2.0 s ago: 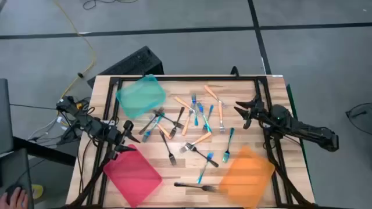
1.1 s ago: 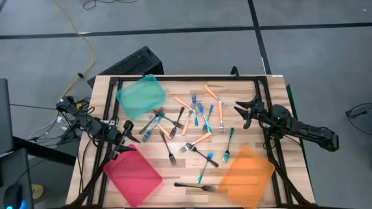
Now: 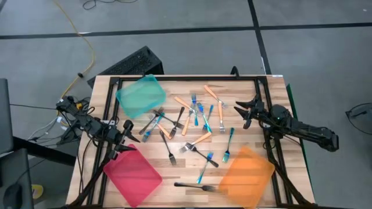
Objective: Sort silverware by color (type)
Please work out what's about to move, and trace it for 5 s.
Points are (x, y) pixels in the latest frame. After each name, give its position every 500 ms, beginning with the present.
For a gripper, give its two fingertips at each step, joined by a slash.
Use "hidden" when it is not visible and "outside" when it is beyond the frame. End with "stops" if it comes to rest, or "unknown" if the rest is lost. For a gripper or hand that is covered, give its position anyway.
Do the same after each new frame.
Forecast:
robot's left gripper: (140, 143)/(137, 150) (140, 138)/(137, 145) (140, 133)/(138, 139) (139, 120)/(139, 125) (145, 116)/(148, 127) (144, 112)/(150, 120) (144, 115)/(150, 122) (146, 120)/(151, 128) (149, 123)/(154, 131) (150, 126)/(153, 132) (150, 129)/(152, 133)

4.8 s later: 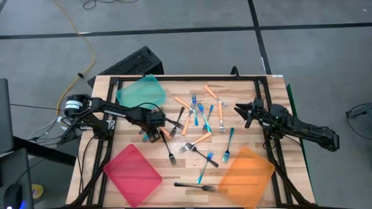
shiny blue fork: (152, 128) (153, 128) (156, 128) (159, 127) (164, 128) (170, 130) (173, 128) (173, 120) (170, 108) (159, 97) (142, 87)
wooden-handled fork: (162, 128) (162, 128) (162, 130) (162, 131) (165, 131) (171, 136) (177, 138) (182, 140) (185, 144) stops
robot's left gripper: (150, 128)/(152, 133) (151, 130)/(151, 131) (154, 130)/(154, 130) (158, 128)/(158, 128) (162, 129)/(162, 129) (169, 134)/(169, 134) (169, 131)/(169, 131) (168, 121)/(168, 121) (165, 115)/(165, 115) (152, 91)/(152, 91) (141, 90)/(141, 90)

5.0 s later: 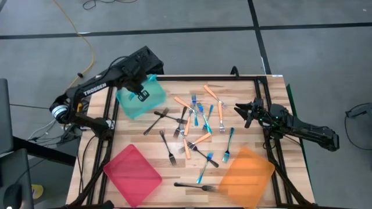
shiny blue fork: (142, 87) (143, 92) (143, 97) (145, 100) stops
robot's left gripper: (141, 90)/(141, 90) (140, 97)/(140, 97) (141, 100)/(141, 100) (143, 102)/(143, 102) (143, 101)/(144, 104) (145, 94)/(147, 98) (155, 97)/(156, 102) (168, 116)/(167, 122) (178, 111)/(176, 116) stops

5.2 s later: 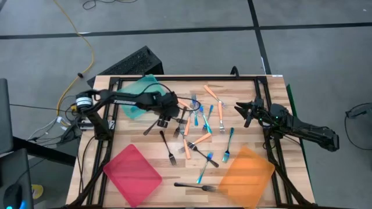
black fork: (171, 118) (171, 118) (171, 118) (171, 117) (175, 111) (181, 103) (193, 109) (209, 118) (226, 127) (241, 149) (250, 163)
wooden-handled fork: (185, 145) (185, 145) (185, 145) (186, 145) (186, 147) (188, 153) stops
black fork: (181, 122) (181, 122) (181, 122) (180, 121) (178, 122) (176, 134) stops
robot's left gripper: (174, 111)/(173, 116) (174, 114)/(172, 119) (172, 117)/(170, 121) (171, 118)/(171, 118) (174, 112)/(174, 112) (176, 97)/(176, 97) (194, 109)/(194, 109) (217, 117)/(217, 117) (227, 127)/(227, 128) (247, 147)/(247, 147) (248, 165)/(248, 165)

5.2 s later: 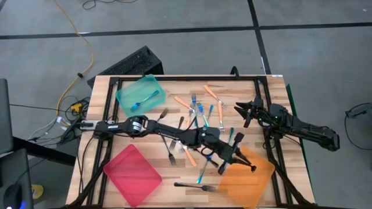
black fork: (252, 167) (252, 157) (249, 156) (245, 156) (242, 160) (240, 163) (240, 164) (239, 166) (238, 170) stops
robot's left gripper: (251, 164)/(251, 164) (254, 157)/(254, 157) (251, 158)/(251, 158) (245, 160)/(245, 160) (244, 163)/(244, 163) (241, 163)/(241, 163) (241, 162)/(241, 162) (240, 167)/(240, 167) (240, 168)/(241, 169) (244, 165)/(245, 165) (244, 159)/(243, 159)

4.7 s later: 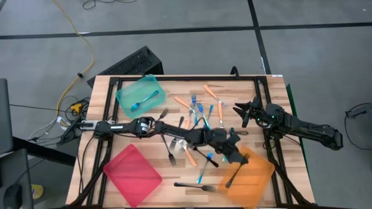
robot's left gripper: (248, 162)/(248, 163) (239, 152)/(238, 152) (241, 131)/(241, 131) (209, 131)/(209, 131) (191, 111)/(191, 111) (155, 102)/(155, 102) (169, 109)/(169, 109) (190, 131)/(189, 136) (193, 152)/(189, 155) (191, 156)/(186, 159) (191, 154)/(186, 157)

